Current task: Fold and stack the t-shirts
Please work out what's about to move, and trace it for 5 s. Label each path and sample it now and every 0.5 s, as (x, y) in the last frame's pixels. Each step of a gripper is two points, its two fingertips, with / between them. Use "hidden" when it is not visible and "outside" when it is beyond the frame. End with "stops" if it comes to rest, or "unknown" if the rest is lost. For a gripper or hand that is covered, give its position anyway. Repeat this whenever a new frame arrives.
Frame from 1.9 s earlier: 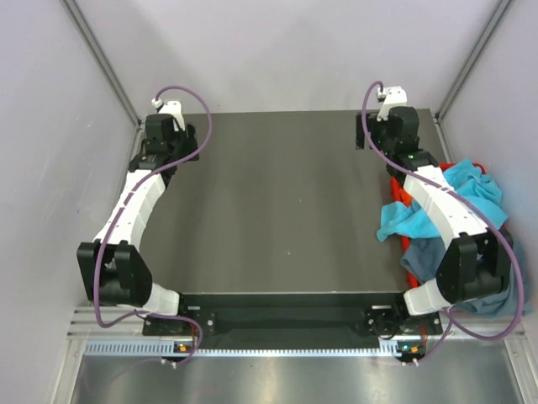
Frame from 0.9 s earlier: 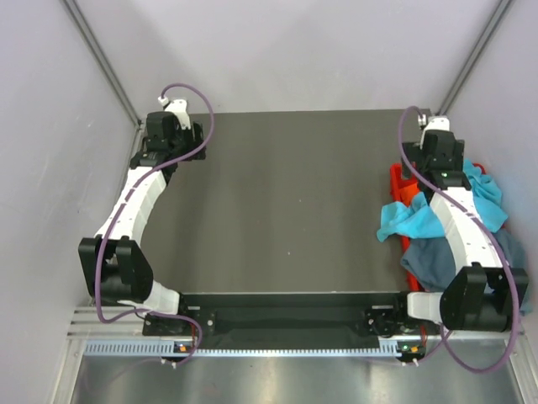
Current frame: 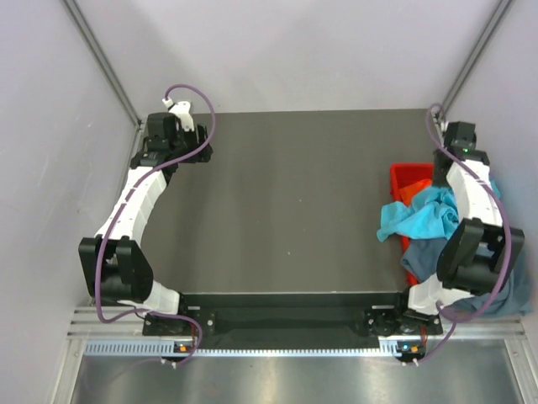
turquoise t-shirt: (450, 207) (450, 207) (450, 207) (441, 206) (384, 191) (326, 176) (264, 167) (276, 198) stops
robot's left gripper: (193, 151)/(212, 151) (193, 151)/(212, 151) (196, 151)/(214, 151) (198, 152)/(216, 152) (195, 155)/(214, 155) (172, 153)/(192, 151) (166, 158)/(186, 155) (175, 162)/(194, 159) (208, 155)/(221, 152) (232, 156)/(242, 154) (252, 154)/(261, 154)
robot's right gripper: (443, 186)/(451, 187) (435, 115)/(474, 119) (453, 196)/(488, 201) (447, 221)/(459, 223) (458, 153)/(458, 153) (314, 117)/(314, 116) (280, 95)/(280, 95) (330, 196)/(330, 196) (315, 211)/(329, 193) (308, 183)/(325, 172) (311, 187)/(329, 178)

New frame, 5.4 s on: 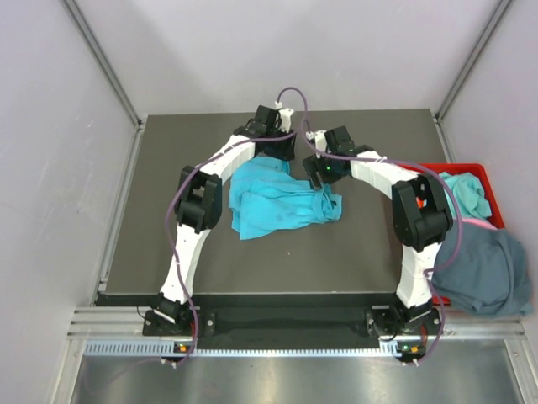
robot's left gripper: (282, 155)/(293, 158) (276, 150)/(287, 153) (278, 157)/(286, 159) (282, 158)/(284, 159) (278, 161)/(278, 161) (221, 113)/(221, 113) (211, 126)/(217, 126) (232, 142)/(242, 141) (256, 152)/(265, 152) stops
robot's right gripper: (312, 187)/(330, 177) (313, 186)/(331, 177) (315, 185)/(333, 176) (316, 184)/(335, 175) (318, 182)/(337, 174) (320, 174)/(339, 165) (312, 175)/(329, 169) (312, 177)/(328, 173) stops

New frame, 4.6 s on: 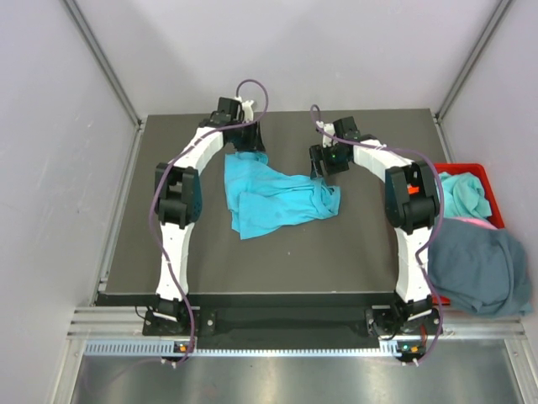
turquoise t-shirt: (274, 196) (274, 196) (274, 196) (274, 196) (274, 196) (273, 193) (272, 192) (289, 143) (286, 153) (290, 184) (284, 185)
robot's left gripper: (258, 152)/(265, 152) (255, 151)/(263, 151) (255, 145)/(262, 146) (254, 145)/(260, 146) (256, 148)/(256, 148) (238, 114)/(238, 114) (230, 123)/(230, 123) (197, 86)/(197, 86) (184, 85)/(184, 85) (188, 114)/(188, 114) (186, 172)/(186, 172)
robot's right gripper: (312, 179)/(328, 174) (313, 178)/(329, 174) (313, 178)/(329, 174) (313, 178)/(329, 174) (313, 178)/(329, 174) (319, 186)/(336, 183) (317, 182)/(317, 182) (343, 119)/(343, 119) (343, 146)/(343, 146) (313, 166)/(328, 157) (305, 162)/(320, 160)

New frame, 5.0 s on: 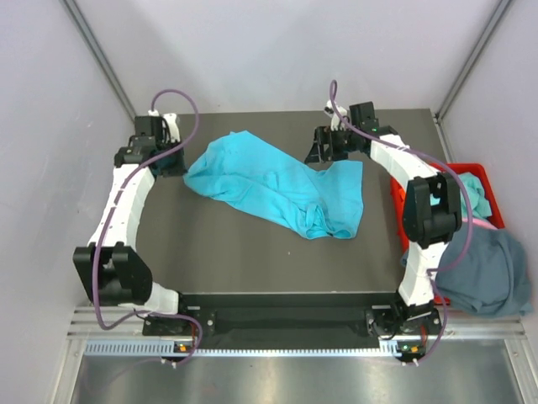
robot's left gripper: (186, 172)/(186, 172) (163, 156)/(177, 156) (185, 136)/(199, 136) (202, 128)/(214, 127) (209, 140)/(218, 138) (213, 140)/(220, 138) (214, 143)/(221, 141) (217, 143)/(218, 143) (218, 143)/(218, 143) (218, 144)/(218, 144) (214, 133)/(214, 133)
robot's right gripper: (305, 162)/(320, 160) (304, 156)/(319, 153) (321, 158)/(340, 156) (351, 158)/(371, 159) (350, 166)/(369, 167) (349, 163)/(369, 164) (349, 163)/(368, 164) (348, 163)/(368, 164) (348, 162)/(366, 164) (355, 164)/(355, 164) (360, 158)/(360, 158)

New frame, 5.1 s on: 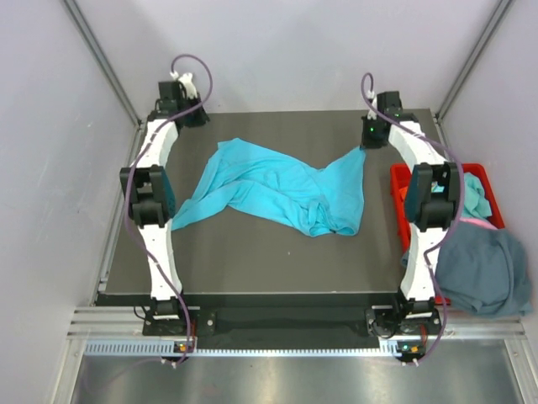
turquoise t-shirt: (282, 187) (280, 178) (279, 177) (279, 178) (279, 178) (279, 178) (276, 171) (272, 158) (285, 140) (288, 144) (297, 162)
robot's left gripper: (209, 118)/(209, 118) (200, 106)/(206, 106) (213, 140)/(220, 137) (215, 140)/(223, 138) (220, 140)/(226, 139) (221, 141)/(225, 141) (220, 145)/(220, 145) (193, 96)/(193, 96) (160, 88)/(160, 88) (123, 77)/(123, 77) (74, 85)/(74, 85)
robot's right gripper: (362, 148)/(362, 148) (366, 126)/(366, 126) (362, 134)/(362, 134) (361, 138)/(361, 138) (361, 142)/(361, 142) (361, 142)/(361, 142) (362, 141)/(362, 141) (373, 111)/(373, 111) (409, 76)/(409, 76) (445, 59)/(446, 59) outside

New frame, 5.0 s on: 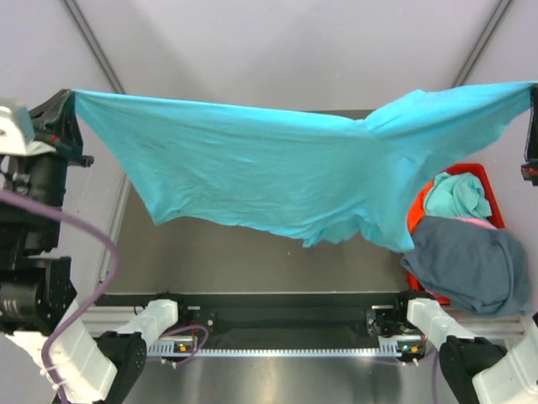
turquoise t-shirt: (298, 164) (301, 207) (280, 211) (277, 203) (273, 195) (273, 192) (273, 194) (273, 200) (272, 204) (271, 196) (283, 145)
robot's left gripper: (71, 87)/(71, 87) (137, 137)/(137, 137) (183, 144)/(183, 144) (180, 125)/(180, 125) (178, 131)/(178, 131) (176, 130)/(176, 130) (178, 135)/(178, 135) (176, 145)/(176, 145) (167, 151)/(167, 151) (169, 142)/(169, 142) (138, 89)/(138, 89)
robot's right gripper: outside (464, 91)/(465, 91) (390, 111)/(391, 111) (371, 102)/(372, 102) (353, 113)/(353, 113) (350, 111)/(350, 111) (352, 118)/(353, 118) (355, 129)/(355, 129) (355, 140)/(356, 140) (360, 135)/(360, 135) (415, 58)/(416, 58)

